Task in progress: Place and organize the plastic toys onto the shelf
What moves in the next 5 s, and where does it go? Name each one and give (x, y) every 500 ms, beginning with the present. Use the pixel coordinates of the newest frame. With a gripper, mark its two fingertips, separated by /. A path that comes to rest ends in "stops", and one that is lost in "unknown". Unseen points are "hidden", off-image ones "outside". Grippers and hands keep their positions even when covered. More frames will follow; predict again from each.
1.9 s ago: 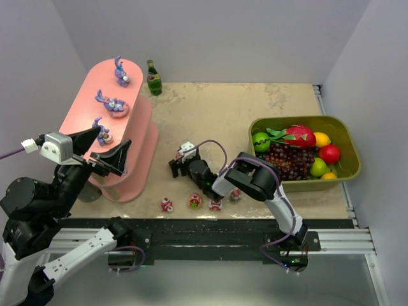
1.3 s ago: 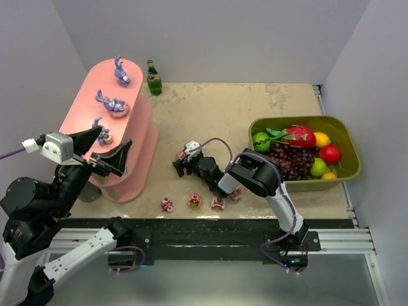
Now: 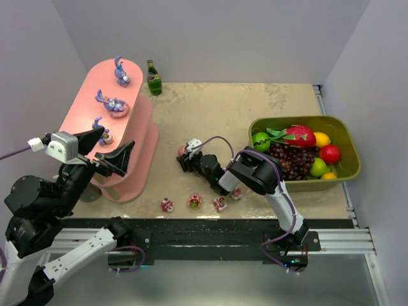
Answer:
round pink bunny toy: (182, 152) (181, 155) (181, 157) (180, 160) (163, 144) hidden (143, 142) (136, 136) (134, 138) hidden (134, 138)
robot's left gripper: (104, 128)/(132, 140) (102, 134)/(130, 146) (99, 145)/(126, 156) (98, 148)/(125, 159) (93, 150)/(120, 159) (90, 150)/(117, 159) (89, 150)/(117, 159) (87, 150)/(114, 159) (82, 151)/(110, 159) stops
robot's right gripper: (177, 159)/(184, 153) (178, 161)/(185, 156) (179, 171)/(187, 166) (176, 167)/(183, 163) (159, 151)/(166, 146) (145, 150)/(153, 145) (140, 146)/(149, 141) (132, 140)/(141, 135) (129, 141)/(138, 136) (127, 142)/(138, 135) (127, 145)/(144, 136)

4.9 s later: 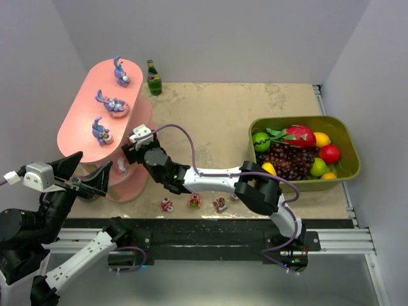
robot's left gripper: (82, 152)/(110, 160) (80, 152)/(108, 161) (79, 153)/(106, 161) (79, 153)/(106, 161) (79, 153)/(107, 162) (79, 153)/(107, 162) (80, 154)/(107, 162) (79, 154)/(106, 162) (78, 154)/(105, 162) (78, 158)/(104, 167) (79, 162)/(104, 171)
robot's right gripper: (126, 144)/(142, 135) (132, 146)/(150, 135) (141, 151)/(158, 140) (137, 146)/(154, 137) (137, 147)/(152, 137) (141, 144)/(156, 136) (137, 140)/(153, 131) (134, 142)/(148, 134) (145, 147)/(159, 139) (198, 158)/(217, 158) (229, 181)/(245, 188)

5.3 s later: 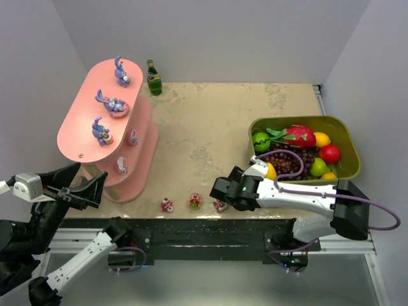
robot's left gripper: (80, 163)/(105, 171) (79, 163)/(104, 172) (78, 165)/(103, 173) (72, 167)/(96, 176) (77, 165)/(101, 178) (79, 163)/(103, 177) (78, 163)/(102, 176) (70, 164)/(94, 177) (65, 168)/(89, 180) (65, 170)/(89, 181) (62, 172)/(86, 182)
robot's right gripper: (230, 184)/(245, 192) (230, 188)/(241, 194) (228, 184)/(236, 187) (198, 152)/(206, 150) (178, 162)/(181, 156) (181, 166)/(183, 159) (183, 167)/(186, 156) (182, 150)/(189, 140) (168, 175)/(168, 175) (177, 168)/(177, 168) (188, 163)/(188, 163)

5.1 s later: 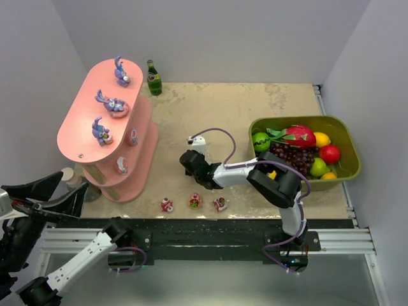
pink and grey figurine: hidden hidden (191, 156) hidden hidden hidden (170, 149) (166, 150) hidden hidden hidden
robot's right gripper: (190, 163)/(190, 163) (197, 160)/(197, 160) (201, 162)/(205, 162) (193, 165)/(203, 162) (186, 161)/(197, 157) (189, 160)/(196, 157) (186, 159)/(197, 155) (178, 160)/(191, 155) (159, 163)/(176, 155) (158, 158)/(176, 154) (160, 153)/(175, 151)

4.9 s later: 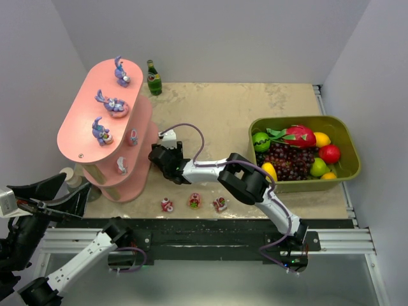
robot's left gripper: (65, 173)/(89, 182) (65, 173)/(89, 182) (65, 173)/(89, 182) (62, 175)/(86, 184) (59, 177)/(81, 189) (58, 177)/(80, 189) stops
robot's right gripper: (160, 154)/(175, 152) (160, 151)/(173, 150) (163, 150)/(172, 149) (162, 137)/(172, 134) (155, 126)/(165, 120) (150, 119)/(159, 112) (141, 123)/(149, 115) (138, 123)/(145, 115) (138, 120)/(144, 112) (137, 120)/(144, 111) (137, 123)/(146, 110)

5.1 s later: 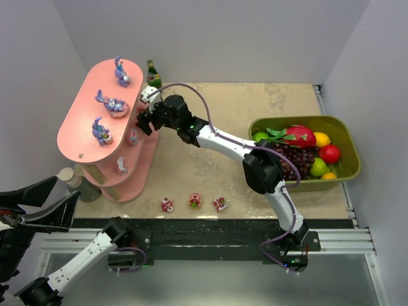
small red bear toy: (167, 205) (167, 205) hidden hidden hidden hidden hidden hidden (138, 188) (134, 186) (132, 185)
robot's left gripper: (55, 177)/(77, 190) (50, 178)/(71, 192) (66, 175)/(88, 188) (77, 177)/(98, 190) (72, 181)/(91, 194) (67, 182)/(87, 196) (67, 182)/(86, 197) (66, 182)/(86, 196) (68, 180)/(88, 193) (70, 179)/(91, 190) (70, 179)/(91, 190)
robot's right gripper: (137, 124)/(148, 110) (150, 131)/(162, 115) (163, 180)/(178, 165) (164, 210)/(178, 194) (161, 209)/(172, 195) (161, 206)/(168, 197) (159, 203)/(166, 196) (142, 197)/(147, 189) (140, 192)/(143, 184) (134, 191)/(137, 182) (129, 190)/(132, 181)

